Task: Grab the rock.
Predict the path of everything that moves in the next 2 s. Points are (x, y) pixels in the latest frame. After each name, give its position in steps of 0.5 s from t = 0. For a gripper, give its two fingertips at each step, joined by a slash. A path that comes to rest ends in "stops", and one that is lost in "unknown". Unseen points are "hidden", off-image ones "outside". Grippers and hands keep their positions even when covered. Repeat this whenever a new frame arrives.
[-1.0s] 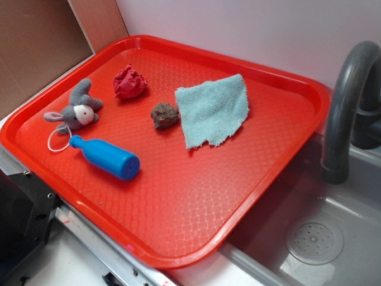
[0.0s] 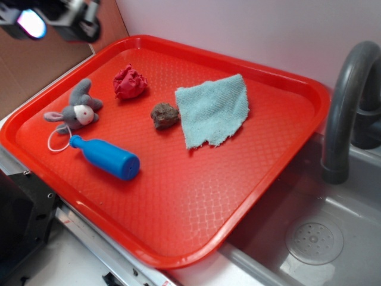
brown rock: (165, 116) (165, 116) (165, 116) (164, 116) (153, 110)
robot's right gripper: (42, 35)/(85, 35) (123, 68)/(164, 71) (147, 97)/(184, 104) (149, 116)/(185, 126) (148, 111)/(176, 117)

